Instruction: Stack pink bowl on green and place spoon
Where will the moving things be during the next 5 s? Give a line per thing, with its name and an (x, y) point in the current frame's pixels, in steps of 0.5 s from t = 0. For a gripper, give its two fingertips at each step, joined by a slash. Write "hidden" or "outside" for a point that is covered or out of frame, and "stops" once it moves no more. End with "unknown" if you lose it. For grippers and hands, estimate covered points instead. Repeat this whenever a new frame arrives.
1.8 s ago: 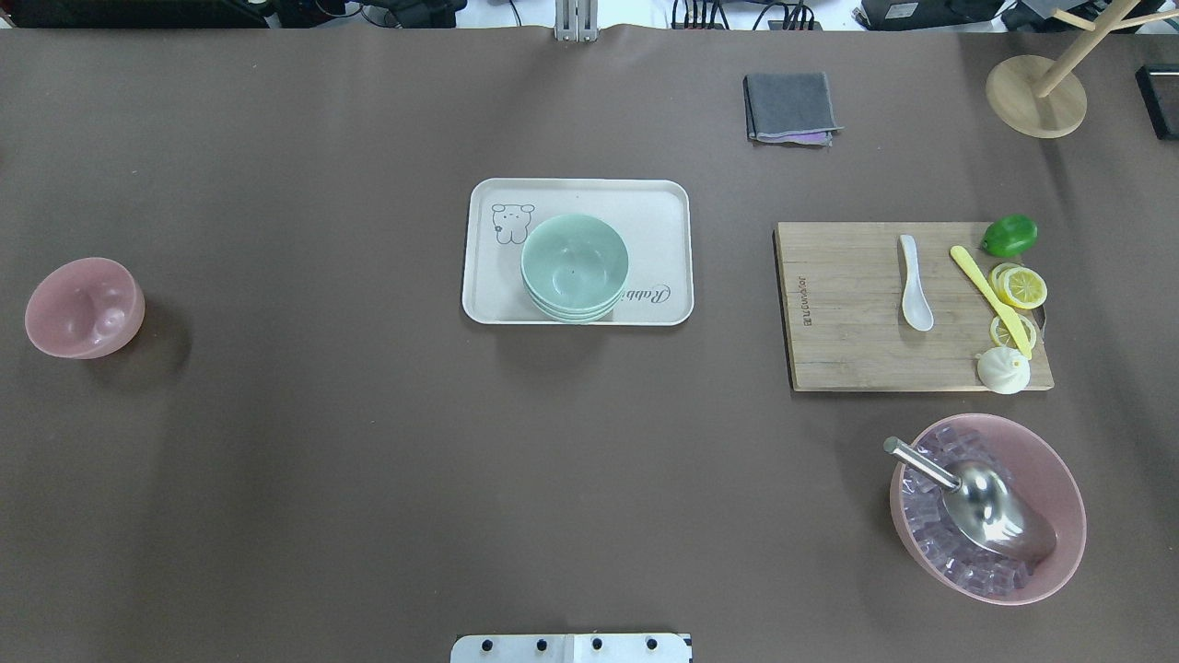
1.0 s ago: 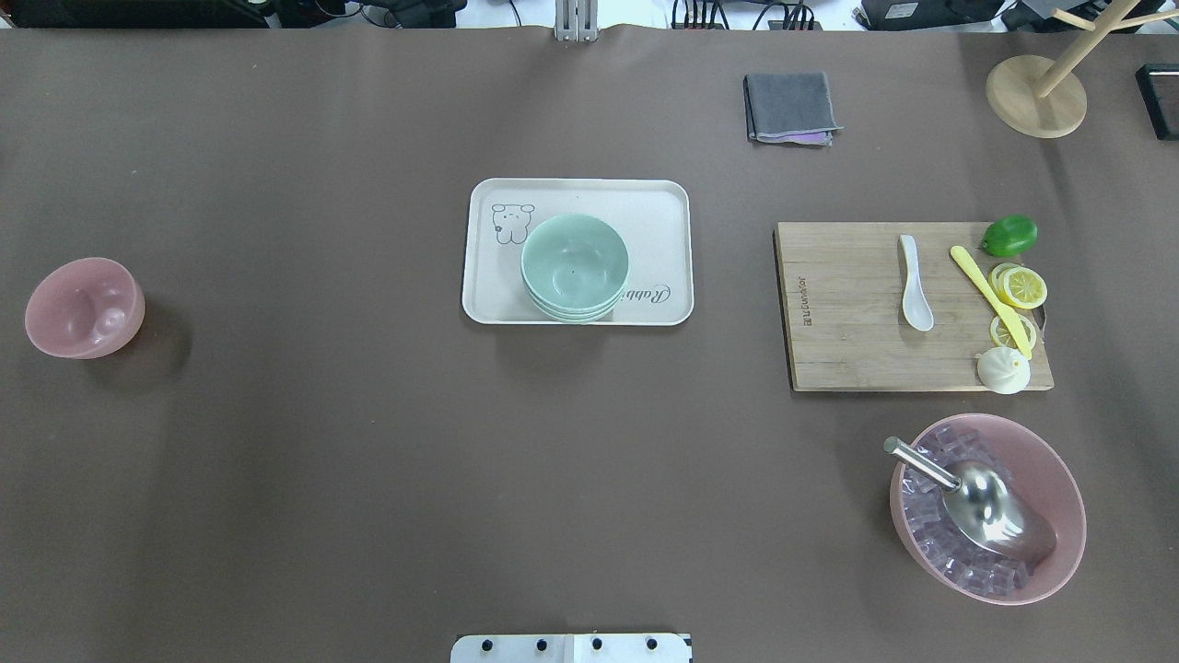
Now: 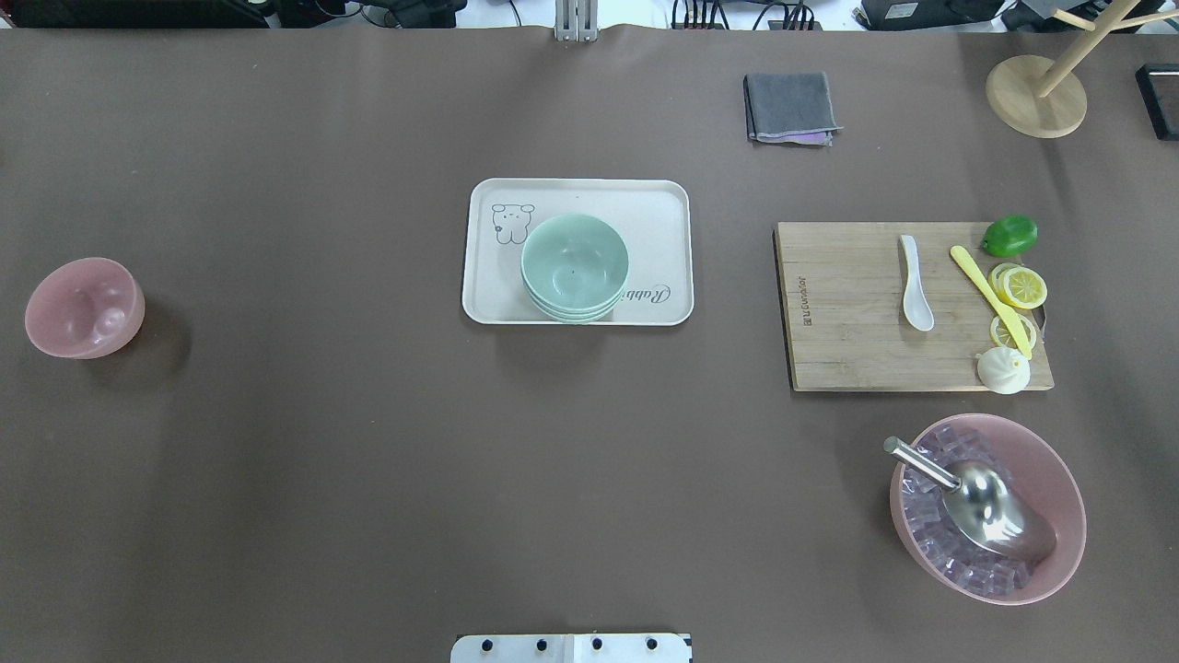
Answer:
small pink bowl: (85, 308) (85, 308) (85, 308) (85, 308) (85, 308) (85, 308) (85, 308) (85, 308) (85, 308) (94, 306) (132, 276)
robot's left gripper: outside outside outside outside outside outside outside outside outside/(51, 293) (31, 309)/(71, 311) (92, 284)/(95, 284)
robot's right gripper: outside outside outside outside outside outside (1172, 221)/outside (1145, 226)/outside (1125, 234)/outside (1118, 240)/outside (1113, 240)/(1176, 227)

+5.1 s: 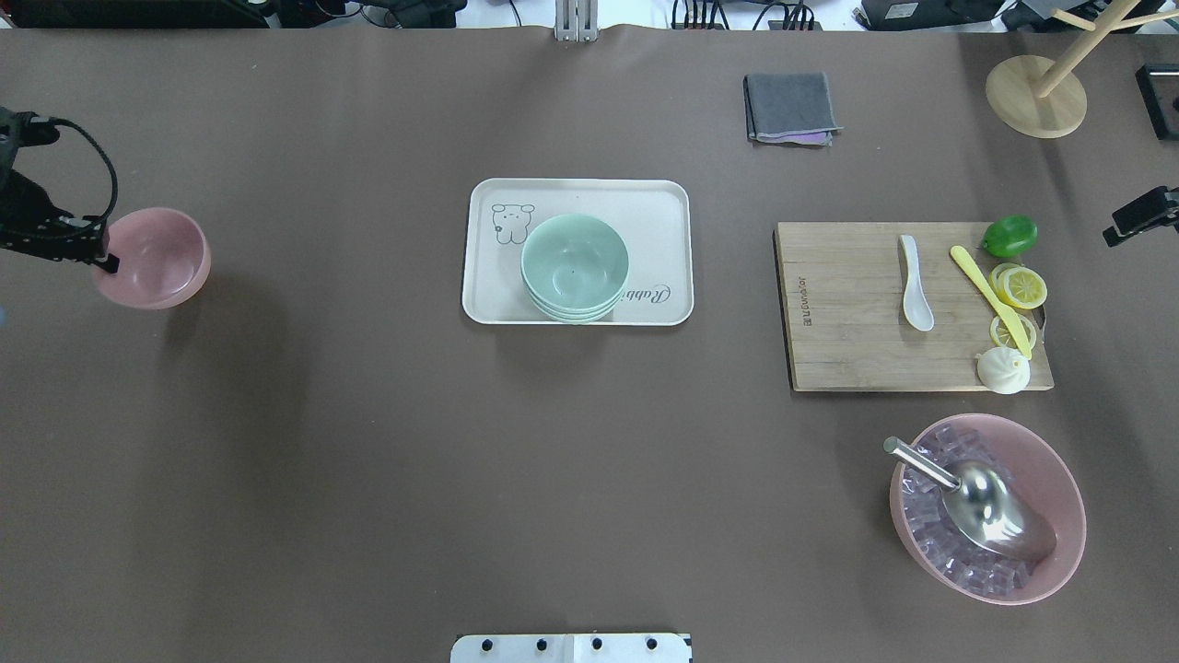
small pink bowl: (151, 258) (352, 194) (541, 188) (562, 217) (583, 246) (597, 256) (598, 253) (583, 233) (577, 248) stops
robot's left gripper: (110, 268)/(113, 268) (305, 205)/(308, 204) (488, 210)/(491, 209) (536, 237)/(539, 236) (535, 269)/(538, 268) (543, 274)/(547, 273) (544, 265)/(547, 264) (528, 244)/(531, 243) (506, 244)/(541, 235) (444, 223)/(513, 201) (416, 225)/(485, 202)
robot's right gripper: (1109, 239)/(1173, 227) (1036, 234)/(1101, 229) (939, 251)/(1003, 254) (903, 269)/(964, 276) (893, 270)/(954, 277) (888, 270)/(949, 276) (886, 270)/(946, 276) (884, 271)/(945, 277) (882, 276)/(941, 283) (897, 285)/(923, 288) (891, 279)/(907, 281)

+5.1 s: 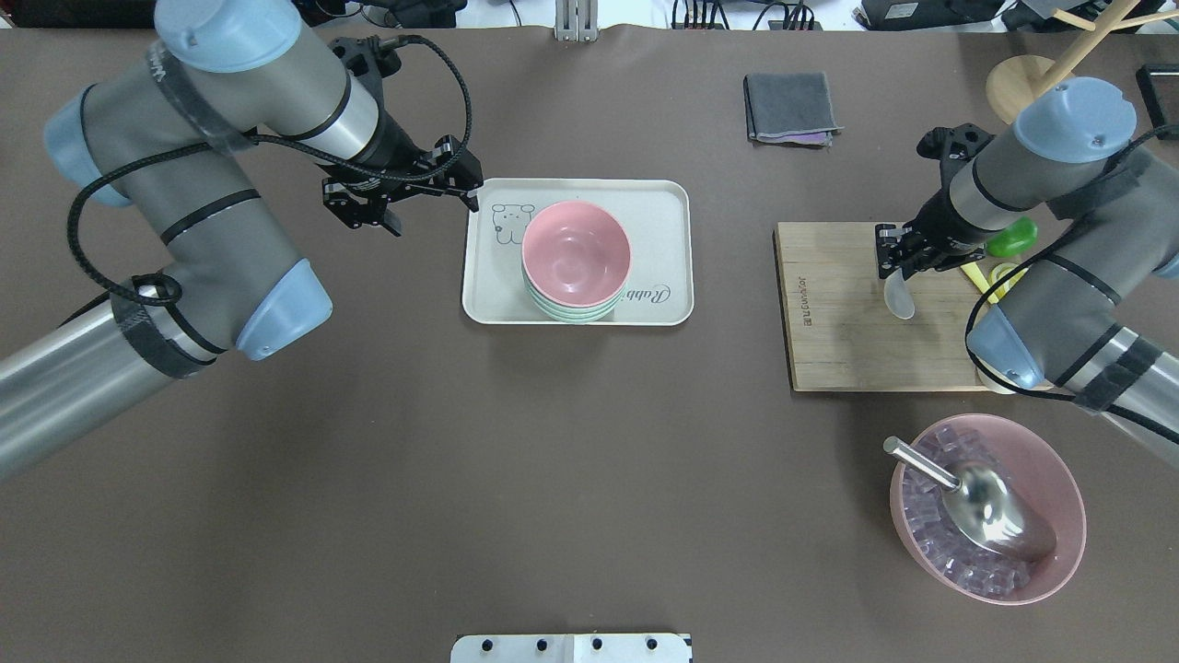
white spoon: (895, 278) (803, 256) (643, 247) (583, 234) (590, 245) stops
robot's left gripper: (399, 227)/(468, 206) (231, 250)/(301, 242) (162, 253)/(231, 250) (159, 254)/(228, 251) (157, 255)/(227, 252) (109, 256)/(179, 258) outside/(34, 275) outside outside outside outside
robot's right gripper: (879, 272)/(894, 274) (738, 245)/(754, 249) (613, 238)/(629, 245) (574, 223)/(590, 231) (565, 212)/(608, 230) (713, 186)/(783, 202) (939, 188)/(1009, 191) (1166, 197)/outside outside outside outside

